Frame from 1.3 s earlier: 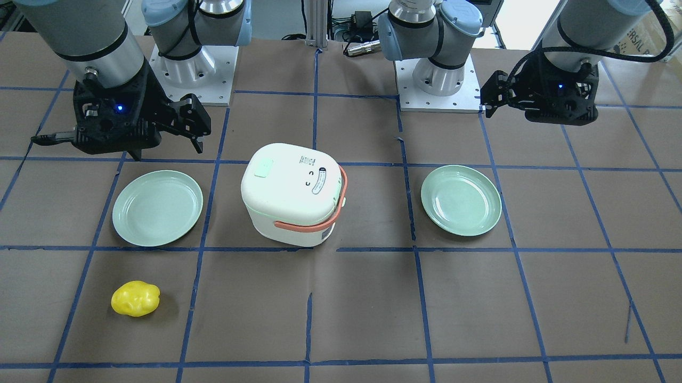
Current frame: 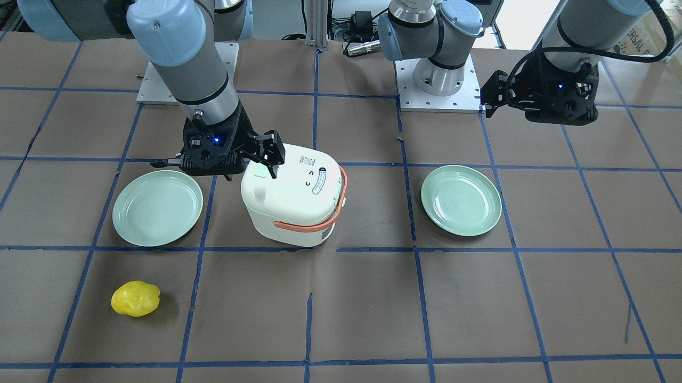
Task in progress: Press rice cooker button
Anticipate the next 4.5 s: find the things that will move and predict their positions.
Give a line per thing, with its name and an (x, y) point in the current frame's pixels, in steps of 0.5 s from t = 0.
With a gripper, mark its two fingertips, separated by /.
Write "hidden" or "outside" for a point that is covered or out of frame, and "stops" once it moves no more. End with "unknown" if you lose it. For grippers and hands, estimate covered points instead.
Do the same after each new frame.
white rice cooker lid: (292, 181) (292, 181) (292, 181) (292, 179) (293, 176) (293, 172) (305, 168) (326, 163) stops
robot's right gripper: (271, 175)/(230, 177) (263, 174)/(250, 174) (262, 169)/(261, 169) (262, 168)/(262, 168) (262, 168)/(262, 168) (265, 165)/(260, 164) (262, 156)/(218, 152) (241, 157)/(186, 155) (232, 155)/(177, 159) (220, 157)/(165, 161)

